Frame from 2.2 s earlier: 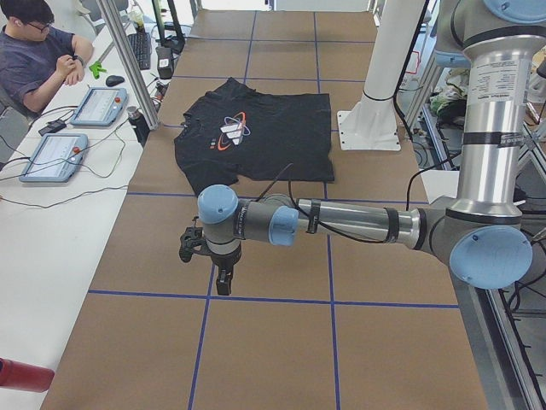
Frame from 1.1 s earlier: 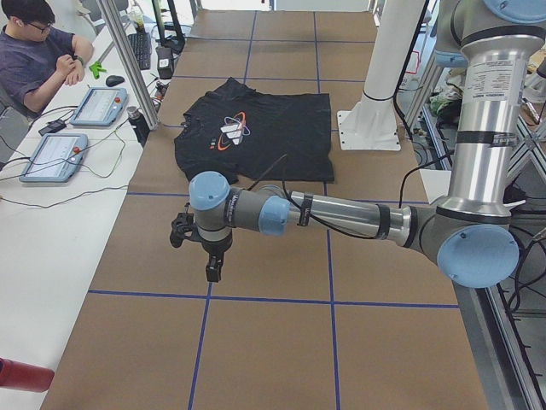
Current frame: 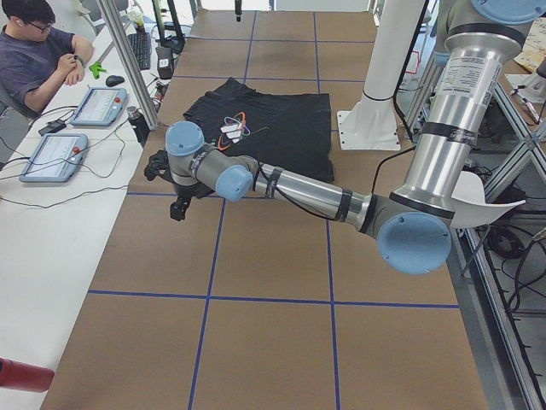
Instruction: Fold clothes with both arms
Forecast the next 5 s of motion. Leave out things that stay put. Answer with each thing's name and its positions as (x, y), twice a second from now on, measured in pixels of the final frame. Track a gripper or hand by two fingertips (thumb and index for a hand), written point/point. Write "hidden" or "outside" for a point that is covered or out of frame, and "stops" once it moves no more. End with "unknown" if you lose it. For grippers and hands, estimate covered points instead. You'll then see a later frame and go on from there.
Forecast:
robot's left gripper: (183, 217)/(197, 194) (185, 207)/(196, 185) (185, 201)/(194, 178) (183, 196)/(192, 173) stops
robot's right gripper: (241, 21)/(242, 14) (237, 34)/(237, 28) (229, 48)/(228, 42) (227, 63)/(224, 57) (229, 74)/(226, 68) (232, 78)/(229, 72) (233, 79)/(230, 74) (234, 81)/(232, 75) stops

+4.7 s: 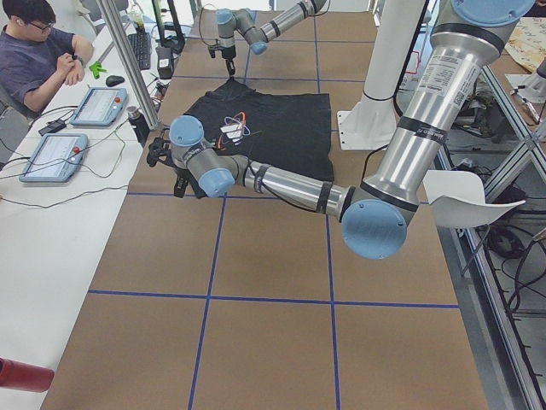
robot's right gripper: (234, 80)/(234, 79) (232, 79)/(232, 79) (227, 77)/(227, 77) (226, 86)/(226, 86) (219, 100)/(219, 100) (213, 105)/(213, 105) (216, 111)/(216, 110) (215, 112)/(214, 106) (209, 99)/(209, 92) (211, 90)/(213, 85) (212, 90)/(214, 85)

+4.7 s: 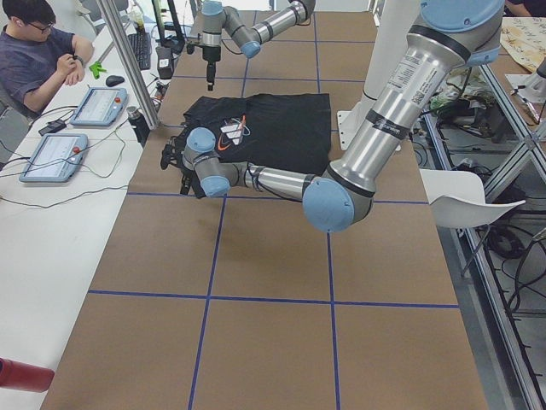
robot's left gripper: (185, 190)/(190, 170) (189, 195)/(193, 176) (191, 196)/(196, 179) (193, 197)/(197, 181) (195, 197)/(199, 183) (196, 198)/(199, 185) (196, 197)/(199, 187) (197, 196)/(199, 187) (197, 192)/(198, 190) (197, 190)/(197, 189) (199, 174)/(199, 174)

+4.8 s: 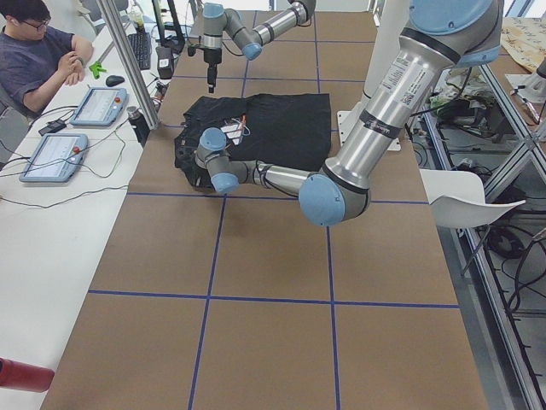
hand on the left: (75, 54)/(80, 58) (72, 51)/(78, 56) (69, 48)/(75, 54) (63, 44)/(68, 51) (47, 40)/(45, 45) (36, 38)/(29, 41) (39, 40)/(31, 42) stops
hand on the right: (67, 75)/(67, 85) (60, 57)/(58, 64) (53, 39)/(49, 43) (46, 26)/(41, 27) (42, 29)/(37, 31) (40, 33)/(35, 35) (44, 35)/(39, 38) stops
robot's left gripper: (198, 179)/(198, 179) (206, 162)/(206, 162) (209, 142)/(209, 142) (206, 135)/(206, 135) (205, 131)/(205, 130) (203, 128)/(203, 128) (201, 126)/(201, 126) (200, 126)/(200, 125) (202, 128)/(200, 115) (213, 130)/(211, 111) (229, 143)/(227, 123)
robot's right gripper: (213, 92)/(215, 87) (213, 92)/(215, 87) (212, 92)/(214, 86) (212, 91)/(214, 85) (213, 87)/(215, 81) (216, 81)/(217, 75) (216, 78)/(217, 73) (216, 77)/(217, 72) (216, 78)/(217, 73) (222, 76)/(224, 72) (234, 73)/(237, 70)

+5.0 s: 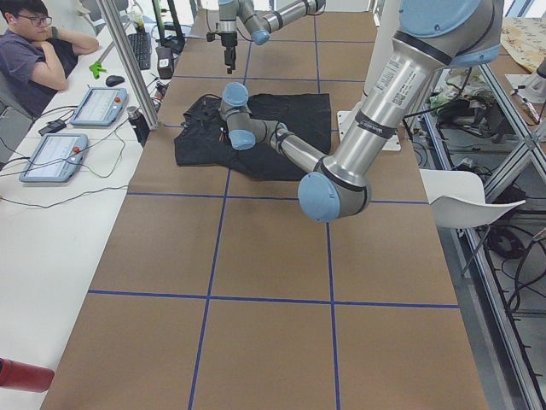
robot's left gripper: (228, 143)/(226, 123) (244, 153)/(242, 132) stops
robot's right gripper: (233, 73)/(237, 70) (256, 76)/(259, 72) (286, 82)/(289, 77) (306, 88)/(308, 82) (318, 94)/(319, 87) (322, 95)/(323, 89) (326, 97)/(326, 91) stops

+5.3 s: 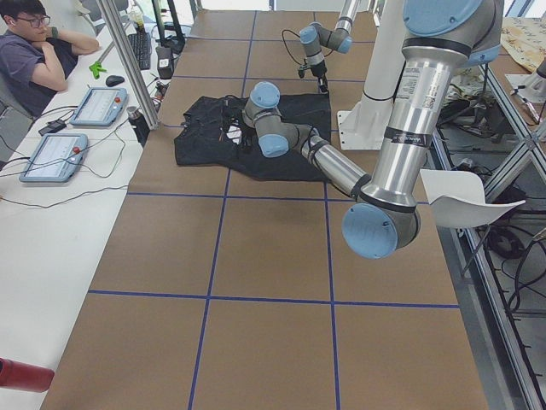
robot's left gripper: (242, 150)/(242, 128) (242, 150)/(242, 128) (243, 152)/(242, 131) (252, 163)/(250, 141) (286, 174)/(284, 153) (311, 175)/(307, 156) (324, 175)/(319, 157) (330, 178)/(324, 160) (332, 180)/(327, 162) stops
robot's right gripper: (329, 96)/(329, 94) (329, 95)/(329, 94) (327, 93)/(327, 92) (321, 86)/(321, 86) (321, 86)/(321, 85) (322, 85)/(322, 85) (321, 84)/(321, 84) stops

